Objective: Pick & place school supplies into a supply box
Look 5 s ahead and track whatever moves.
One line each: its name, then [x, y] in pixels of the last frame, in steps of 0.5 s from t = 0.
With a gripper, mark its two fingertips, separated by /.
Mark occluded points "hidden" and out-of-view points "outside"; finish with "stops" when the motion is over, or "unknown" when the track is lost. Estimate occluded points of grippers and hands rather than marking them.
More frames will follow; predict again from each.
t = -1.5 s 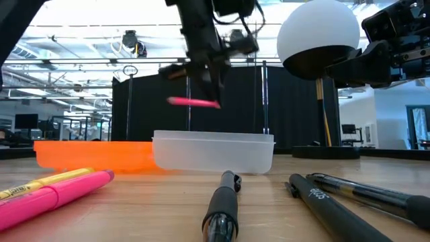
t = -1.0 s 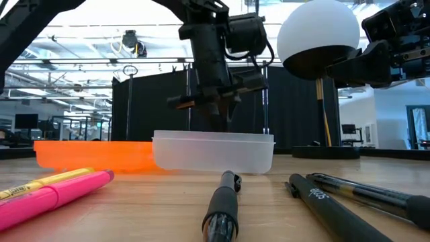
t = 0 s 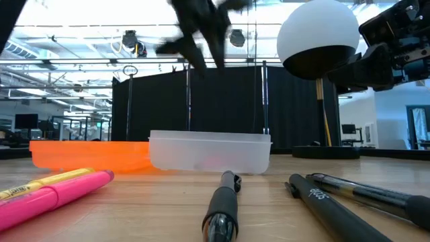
robot's left gripper: [207, 77]/[220, 70] outside outside outside [126, 33]/[126, 33] [126, 66]/[126, 66] [121, 91]/[121, 91] [121, 95]/[121, 95] stops
robot's right gripper: [327, 70]/[327, 70] [328, 74]/[328, 74] [329, 69]/[329, 69] [330, 73]/[330, 73] [326, 55]/[326, 55] [311, 55]/[311, 55] [280, 11]/[280, 11] outside [286, 16]/[287, 17] [272, 48]/[307, 67] [370, 134]/[429, 148]

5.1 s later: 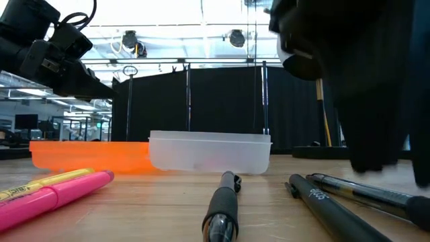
glossy pen with black grip: [375, 196] [345, 140] [315, 84] [256, 58] [204, 95] [214, 147] [210, 166] stops
robot's left gripper: [119, 94]/[118, 94] [119, 94]/[118, 93] [119, 94]/[118, 93] [119, 94]/[118, 93] [120, 94]/[120, 94] [121, 94]/[121, 94] [121, 93]/[121, 93] [119, 100]/[118, 100] [125, 83]/[124, 83] [121, 98]/[121, 97] [122, 98]/[122, 97]
robot's right gripper: [372, 166]/outside outside [413, 241]/[417, 241] [238, 26]/[241, 29] [202, 114]/[204, 115] [217, 144]/[220, 146] [210, 129]/[221, 137] [233, 25]/[234, 28] [289, 56]/[288, 56] [300, 55]/[300, 55] [311, 57]/[311, 57]

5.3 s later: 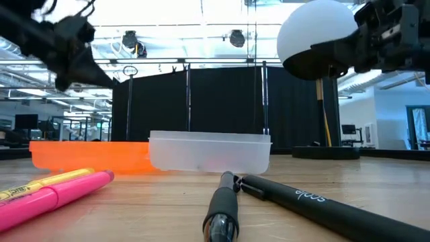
yellow highlighter: [40, 185] [40, 185] [40, 185] [40, 185] [40, 185] [40, 185] [40, 185] [46, 184] [46, 184] [50, 184] [59, 85]
pink capped highlighter: [48, 198] [48, 198] [48, 198] [48, 198] [48, 198] [48, 198] [50, 198] [50, 198] [50, 198] [54, 197] [63, 195]
robot's left gripper: [117, 85]/[117, 84] [91, 62]/[91, 62] [82, 63]/[82, 63] [182, 74]/[183, 73] [121, 81]/[130, 76] outside outside/[31, 183] outside outside outside [43, 90]/[48, 88]
robot's right gripper: [315, 55]/[315, 55] [316, 60]/[316, 60] [327, 44]/[327, 44] [364, 16]/[364, 16] [369, 23]/[369, 23] [369, 26]/[369, 26] [370, 31]/[370, 31] [370, 31]/[370, 31] [370, 36]/[370, 36] [370, 39]/[370, 39] [371, 43]/[371, 43]

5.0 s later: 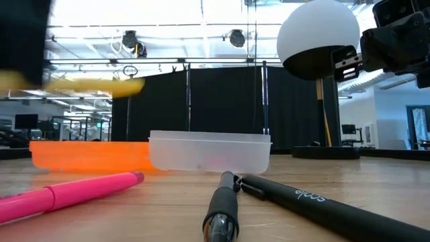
yellow highlighter: [59, 85] [192, 85] [197, 117] [200, 143] [218, 161] [222, 164] stops
robot's left gripper: [43, 90]/[48, 88] [186, 88]/[190, 87] [199, 113]/[203, 112] [200, 143]/[204, 143] [200, 142]/[224, 138] [181, 13]/[190, 6] outside [116, 30]/[115, 30] [93, 65]/[92, 65] [98, 74]/[97, 74] [109, 72]/[106, 72]
robot's right gripper: [371, 43]/[371, 43] [371, 41]/[371, 41] [371, 44]/[371, 44] [371, 43]/[371, 43] [371, 46]/[371, 46] [382, 75]/[382, 75] [387, 60]/[387, 60] [362, 47]/[362, 47] [353, 46]/[353, 46] [296, 21]/[296, 21] outside

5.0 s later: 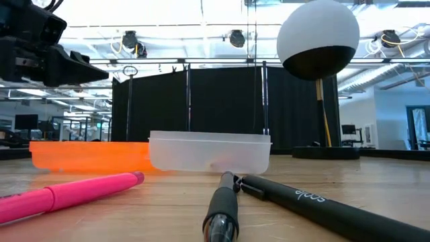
black pen with white logo: [335, 214] [335, 214] [335, 214] [335, 214] [342, 215] [348, 214] [349, 214] [347, 210] [349, 207] [393, 194] [427, 181]
robot's left gripper: [109, 73]/[106, 73] [110, 63]/[108, 62] [110, 61]/[108, 60] [110, 61]/[108, 61] [110, 61]/[108, 61] [110, 65]/[108, 64] [109, 69]/[107, 69] stops
robot's right gripper: outside outside [250, 67]/[261, 76] [255, 179]/[296, 195] outside/[375, 241] [396, 216]/[408, 203] [315, 152]/[335, 159] [280, 147]/[297, 156] [262, 193]/[285, 201] [415, 227]/[415, 218] outside

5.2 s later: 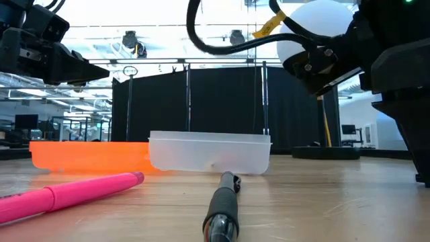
black pen with white logo: [427, 179] [427, 178] [428, 176] [429, 175] [429, 175] [419, 157] [403, 128] [386, 99] [279, 76] [218, 110] [215, 160]
robot's right gripper: [428, 195]/[423, 183] [405, 64]/[411, 76] outside outside outside outside outside outside [250, 41]/[252, 44] [202, 126]/[204, 128] [193, 134]/[200, 141]

